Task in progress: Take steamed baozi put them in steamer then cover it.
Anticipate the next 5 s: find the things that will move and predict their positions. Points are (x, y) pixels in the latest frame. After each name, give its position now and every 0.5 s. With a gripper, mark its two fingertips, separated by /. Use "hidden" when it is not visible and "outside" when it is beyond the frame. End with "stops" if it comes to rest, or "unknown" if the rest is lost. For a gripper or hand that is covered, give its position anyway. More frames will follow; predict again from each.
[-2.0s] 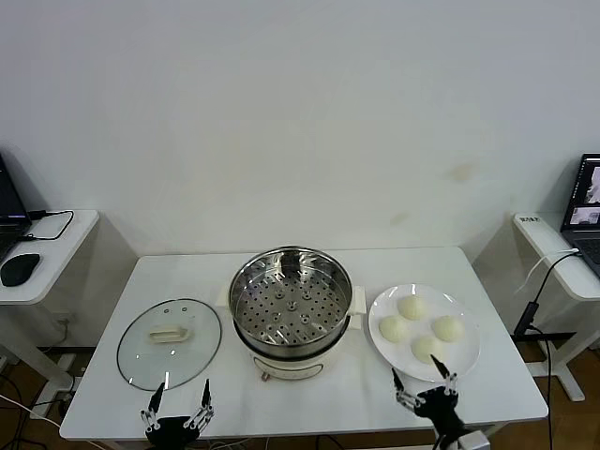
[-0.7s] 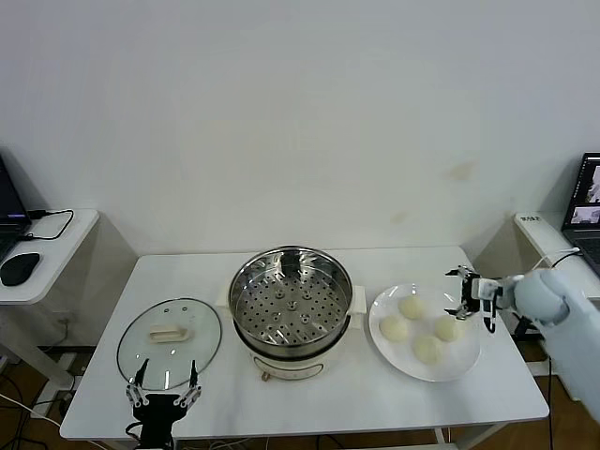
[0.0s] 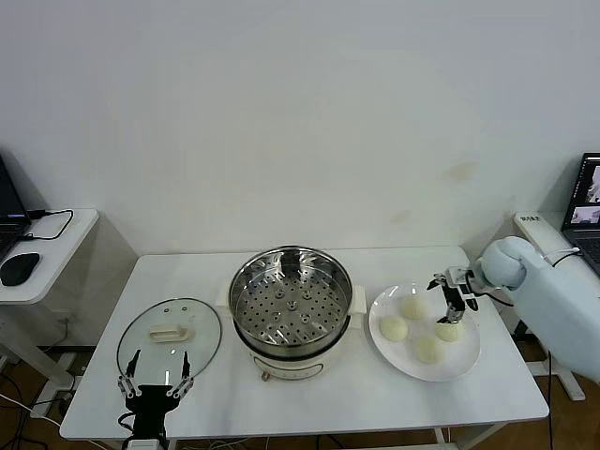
white baozi: (412, 307) (412, 307) (412, 307) (411, 306) (412, 286) (368, 279) (324, 272) (294, 269) (287, 272) stops
robot's left gripper: (139, 350)/(185, 352) (135, 345)/(182, 348) (133, 343)/(179, 346) (132, 341)/(179, 344) (132, 337)/(178, 340) (129, 335)/(175, 338) (122, 334)/(169, 336) (118, 332)/(167, 334) (119, 332)/(168, 333) (116, 328)/(166, 330) (117, 323)/(167, 327)
robot's right gripper: (427, 294)/(436, 324) (419, 292)/(427, 322) (411, 294)/(418, 321) (414, 295)/(419, 316) (407, 266)/(413, 287) (358, 226)/(367, 249) (303, 251)/(319, 271) (279, 264)/(300, 277) (276, 264)/(305, 277) (309, 232)/(332, 260) (398, 257)/(412, 291)

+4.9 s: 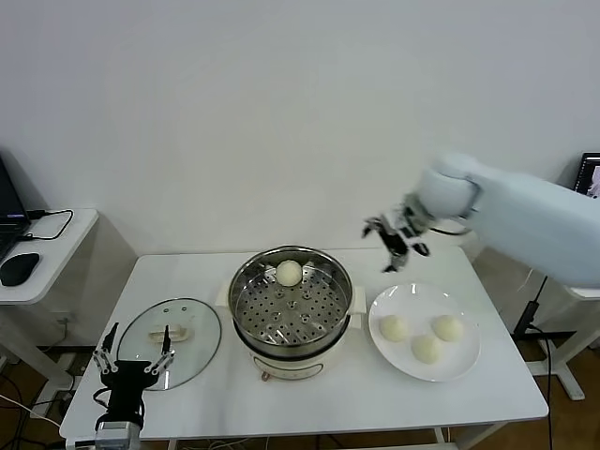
white baozi: (394, 328) (394, 328) (394, 328) (393, 327) (386, 322) (349, 305) (313, 287) (278, 278) (263, 294) (261, 300) (262, 300)
robot's left gripper: (116, 323)/(166, 326) (115, 325)/(164, 328) (110, 329)/(160, 331) (112, 327)/(161, 329) (111, 324)/(161, 327) (112, 319)/(163, 322) (108, 318)/(158, 320) (102, 317)/(153, 319) (102, 317)/(153, 319) (101, 317)/(153, 318) (110, 317)/(160, 319)
robot's right gripper: (385, 247)/(400, 281) (416, 293)/(428, 327) (400, 310)/(410, 342) (393, 314)/(402, 343) (395, 312)/(402, 336) (395, 260)/(402, 286) (328, 243)/(333, 271) (278, 269)/(281, 296) (264, 285)/(267, 312) (282, 263)/(287, 297) (371, 257)/(383, 292)

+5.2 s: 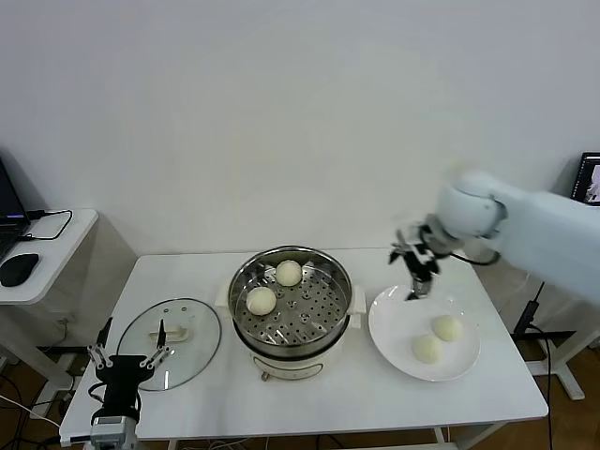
white baozi: (427, 349) (427, 349) (427, 349) (427, 348) (426, 338) (411, 301) (366, 251) (311, 283) (294, 307) (293, 315) (292, 323)
robot's left gripper: (111, 318)/(161, 320) (108, 323)/(158, 325) (105, 323)/(155, 326) (103, 324)/(154, 326) (103, 323)/(154, 325) (106, 317)/(157, 320) (102, 314)/(154, 316) (94, 315)/(147, 315) (86, 317)/(140, 316) (89, 313)/(143, 312) (94, 306)/(148, 307)
robot's right gripper: (402, 270)/(415, 305) (432, 312)/(446, 347) (431, 329)/(444, 363) (423, 334)/(434, 364) (424, 333)/(433, 358) (418, 284)/(425, 309) (358, 235)/(368, 262) (295, 280)/(314, 304) (279, 312)/(304, 328) (278, 305)/(311, 324) (329, 263)/(351, 294)

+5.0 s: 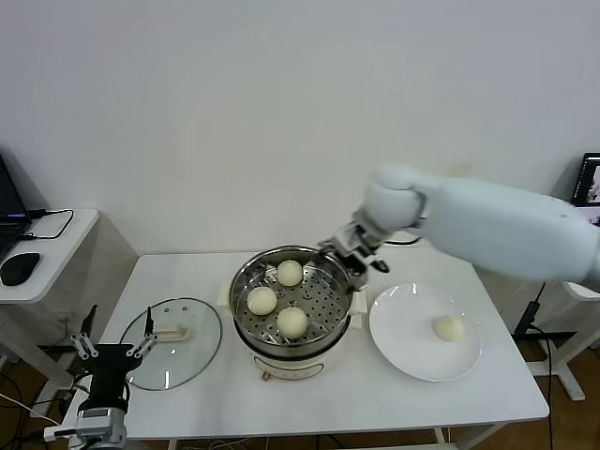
white baozi: (448, 328) (448, 328) (448, 328) (448, 328) (448, 326) (448, 311) (411, 297) (349, 288) (311, 285) (311, 291) (313, 293)
robot's left gripper: (94, 306)/(148, 307) (107, 307)/(158, 311) (105, 313)/(156, 317) (104, 314)/(154, 318) (103, 315)/(154, 318) (102, 313)/(153, 316) (105, 309)/(156, 312) (101, 309)/(153, 311) (93, 311)/(145, 313) stops
robot's right gripper: (329, 263)/(351, 294) (426, 274)/(440, 309) (460, 301)/(471, 334) (455, 310)/(463, 342) (448, 313)/(455, 340) (451, 309)/(456, 332) (421, 257)/(424, 283) (343, 252)/(345, 280) (312, 275)/(313, 301) (317, 279)/(318, 305) (322, 267)/(323, 301)

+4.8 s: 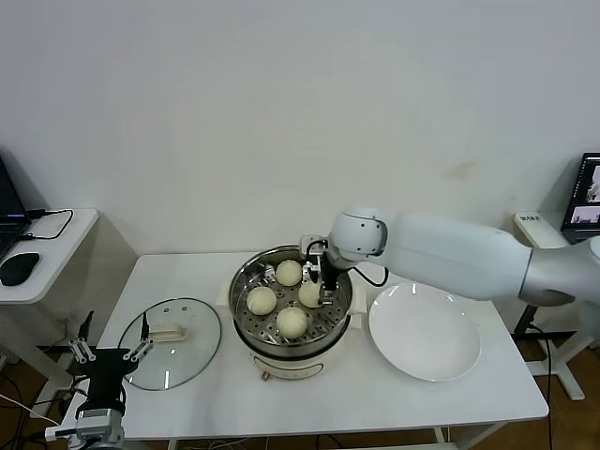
glass lid with cream handle: (170, 344) (170, 344) (170, 344) (170, 344) (170, 344) (170, 344) (170, 344) (170, 344) (168, 344) (163, 340) (175, 321)
robot's left gripper: (91, 311)/(144, 313) (96, 311)/(147, 312) (101, 316)/(151, 318) (114, 316)/(156, 328) (145, 333)/(157, 354) (153, 324)/(157, 346) (157, 312)/(161, 334) (160, 305)/(166, 326) (162, 309)/(165, 318) (156, 311)/(157, 313) (131, 294)/(132, 296)
robot's right gripper: (320, 271)/(321, 304) (332, 256)/(327, 291) (355, 233)/(332, 262) (423, 258)/(389, 271) (480, 323)/(442, 324) (499, 354)/(459, 351) (502, 366)/(461, 362) (501, 371)/(461, 367) (498, 373)/(458, 370) (497, 374)/(456, 371) (491, 371)/(451, 372)

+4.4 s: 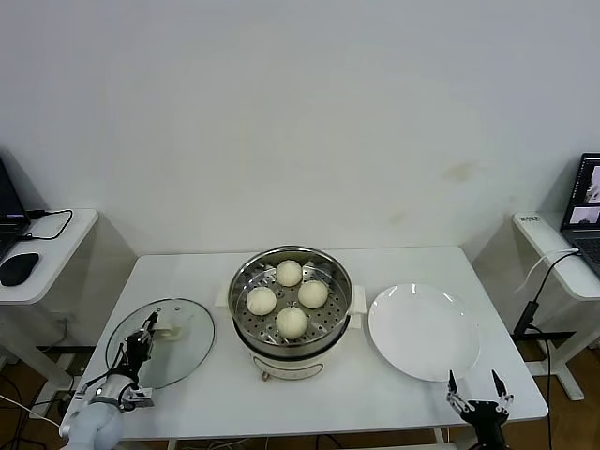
glass lid with cream handle: (160, 344) (173, 325) (185, 305) (203, 290) (244, 290) (285, 291) (290, 296) stops
robot's left gripper: (159, 313)/(160, 315) (137, 298)/(139, 300) (132, 264)/(133, 267) (193, 251)/(194, 253) (243, 248)/(244, 251) (278, 249)/(278, 252) (286, 257)/(286, 260) (288, 260)/(288, 263) (283, 253)/(287, 271) (241, 265)/(266, 293) (170, 307)/(215, 316)
robot's right gripper: (497, 374)/(457, 371) (492, 371)/(452, 371) (488, 368)/(447, 369) (489, 366)/(448, 367) (476, 363)/(436, 365) (470, 363)/(430, 367) (466, 364)/(427, 368) (463, 365)/(424, 369) stops

